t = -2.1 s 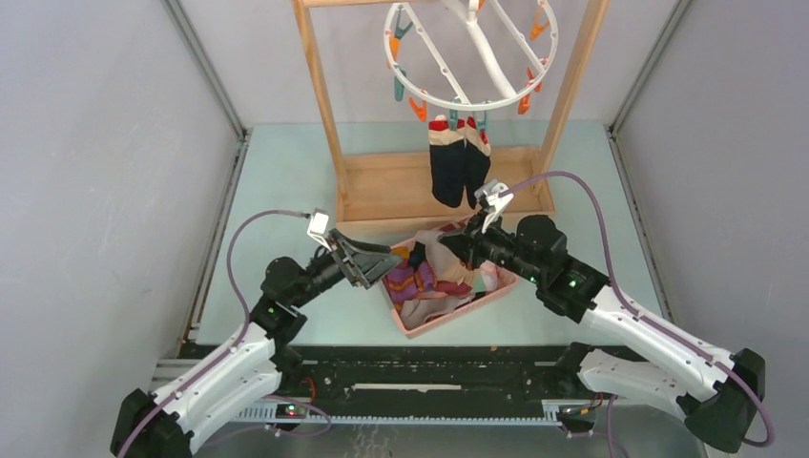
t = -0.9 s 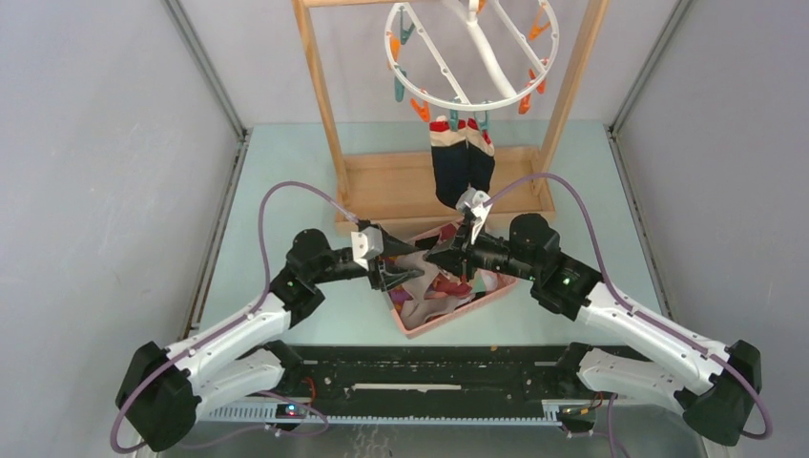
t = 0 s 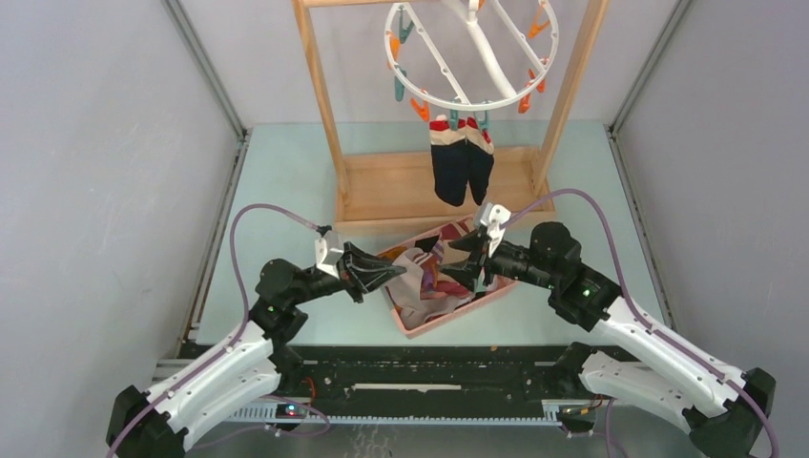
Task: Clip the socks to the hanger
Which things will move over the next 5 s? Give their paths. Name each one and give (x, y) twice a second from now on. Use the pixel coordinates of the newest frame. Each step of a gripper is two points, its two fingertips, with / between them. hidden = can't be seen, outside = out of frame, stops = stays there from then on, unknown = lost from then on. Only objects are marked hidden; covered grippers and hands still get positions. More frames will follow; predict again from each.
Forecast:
grey sock with red-striped cuff: (408, 285) (416, 287) (427, 284) (438, 282) (440, 282) (437, 283) (437, 284) (431, 283) (426, 281) (417, 277) (411, 275)
robot's left gripper: (405, 266)/(405, 266) (408, 279)/(408, 279) (408, 279)/(408, 279) (389, 249)/(400, 280) (398, 243)/(408, 258) (414, 240)/(410, 247) (416, 251)/(417, 255) (415, 251)/(413, 253) (414, 255)/(414, 255) (403, 239)/(403, 239) (395, 235)/(395, 235)
robot's right gripper: (439, 267)/(449, 244) (432, 277)/(437, 251) (427, 274)/(427, 274) (444, 243)/(444, 243) (433, 252)/(433, 252) (430, 256)/(430, 256) (431, 255)/(431, 255) (427, 256)/(427, 256) (428, 260)/(428, 260) (441, 258)/(444, 239) (434, 264)/(444, 235)

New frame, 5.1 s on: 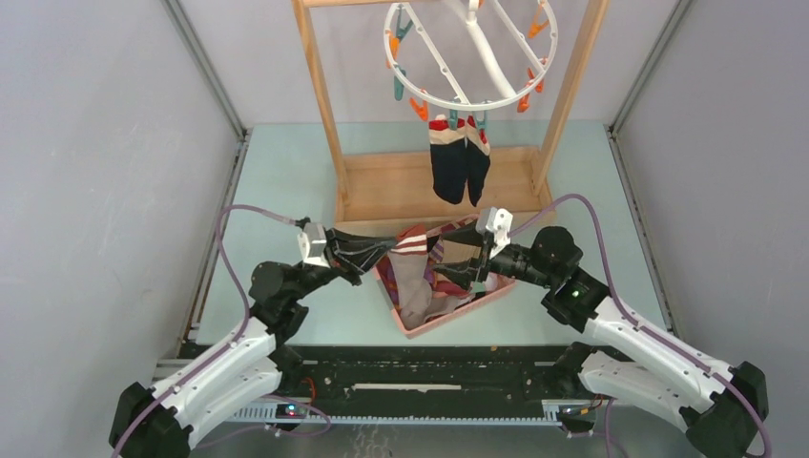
grey sock with red-striped cuff: (411, 276) (412, 278) (418, 281) (425, 286) (426, 288) (426, 289) (424, 287) (423, 286) (432, 270) (457, 245) (466, 238)
robot's left gripper: (396, 239)/(396, 239) (398, 245)/(398, 245) (395, 246)/(396, 249) (385, 243)/(395, 278) (406, 257)/(410, 281) (408, 269)/(408, 270) (406, 266)/(406, 266) (406, 262)/(406, 262) (394, 237)/(403, 260) (380, 163)/(400, 172) (396, 133)/(419, 131)
robot's right gripper: (430, 265)/(440, 236) (416, 262)/(424, 243) (414, 258)/(414, 258) (422, 272)/(422, 272) (421, 274)/(421, 274) (421, 275)/(421, 275) (420, 280)/(421, 268) (421, 272)/(422, 264) (427, 252)/(427, 252) (462, 216)/(462, 216) (466, 215)/(466, 215)

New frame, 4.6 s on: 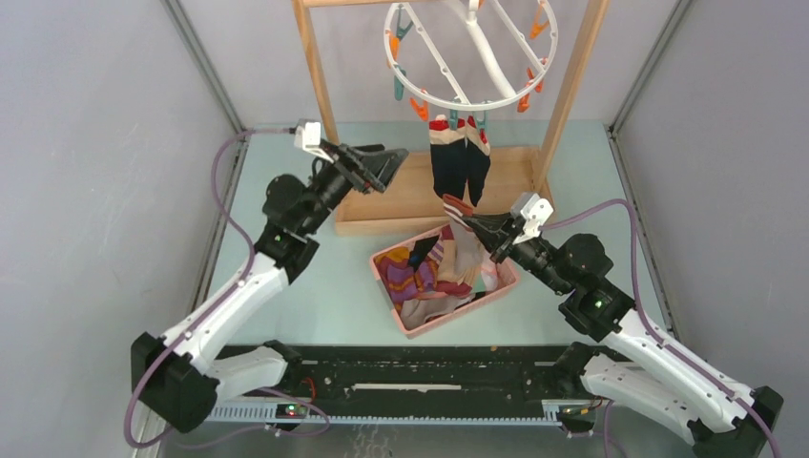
robot's left gripper: (383, 146)/(404, 149) (398, 131)/(420, 129) (401, 109)/(425, 110) (409, 101)/(431, 104) (409, 96)/(432, 99) (409, 92)/(432, 95) (412, 87)/(431, 90) (408, 101)/(432, 113) (402, 100)/(426, 117) (411, 105)/(437, 119) (412, 107)/(443, 119)

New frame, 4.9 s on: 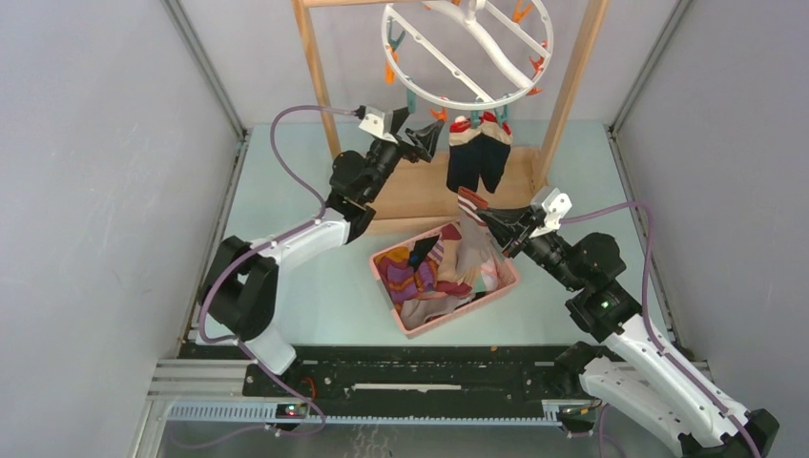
robot's left gripper: (412, 108)/(442, 120) (416, 105)/(448, 116) (419, 105)/(451, 116) (420, 108)/(451, 116) (417, 114)/(448, 123) (417, 133)/(447, 143) (426, 127)/(454, 136) (431, 114)/(464, 119) (432, 106)/(465, 109) (429, 105)/(458, 107) (437, 108)/(449, 109)

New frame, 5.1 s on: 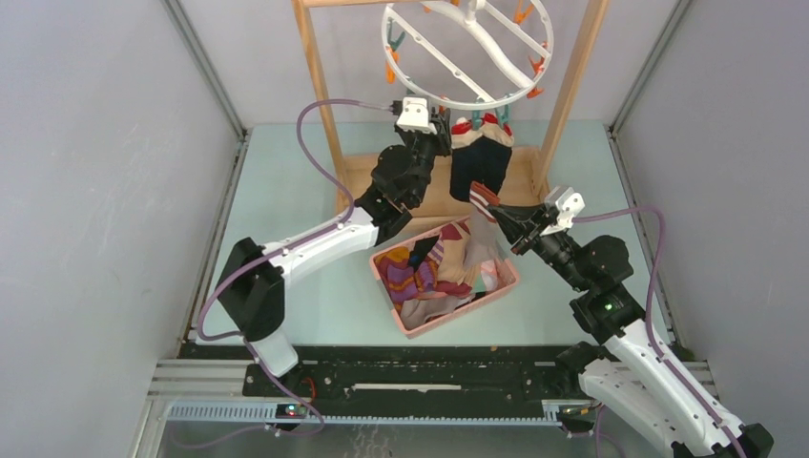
grey sock with red-striped cuff: (483, 224) (481, 225) (474, 221) (457, 201) (447, 175) stops
robot's left gripper: (437, 108)/(448, 109) (434, 98)/(444, 98) (438, 87)/(447, 88) (437, 90)/(446, 89) (434, 88)/(442, 88) (426, 86)/(443, 85) (427, 86)/(441, 85) (428, 79)/(439, 78) (422, 79)/(442, 78) (423, 82)/(437, 81) (425, 79)/(434, 78)
robot's right gripper: (490, 204)/(490, 204) (490, 202)/(490, 202) (482, 203)/(482, 203) (457, 168)/(457, 168) (451, 142)/(451, 142) stops

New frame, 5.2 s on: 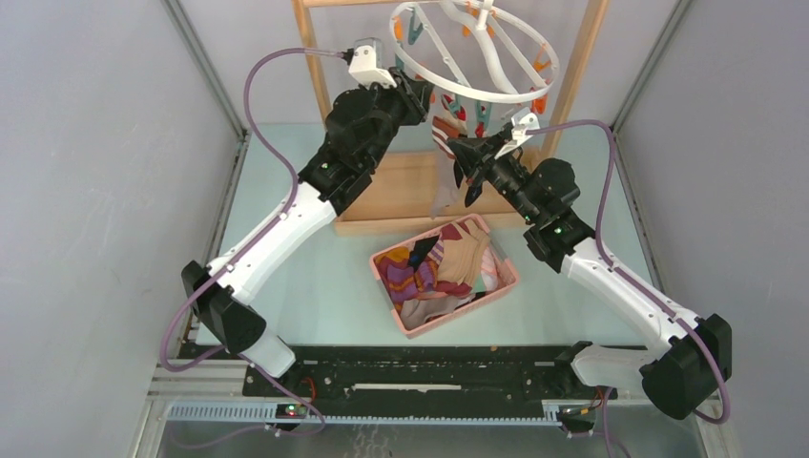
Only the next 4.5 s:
grey sock with red-striped cuff: (445, 171) (439, 167) (433, 161) (429, 158) (426, 159) (424, 159) (425, 161) (421, 158) (422, 152) (423, 152)
robot's left gripper: (422, 81)/(431, 80) (411, 76)/(420, 74) (407, 80)/(417, 78) stops
robot's right gripper: (449, 139)/(449, 139) (434, 132)/(434, 132) (433, 124)/(433, 124) (428, 120)/(428, 120) (430, 122)/(430, 122) (426, 119)/(426, 119) (422, 119)/(422, 119) (420, 119)/(420, 119) (423, 113)/(423, 113) (423, 111)/(423, 111)

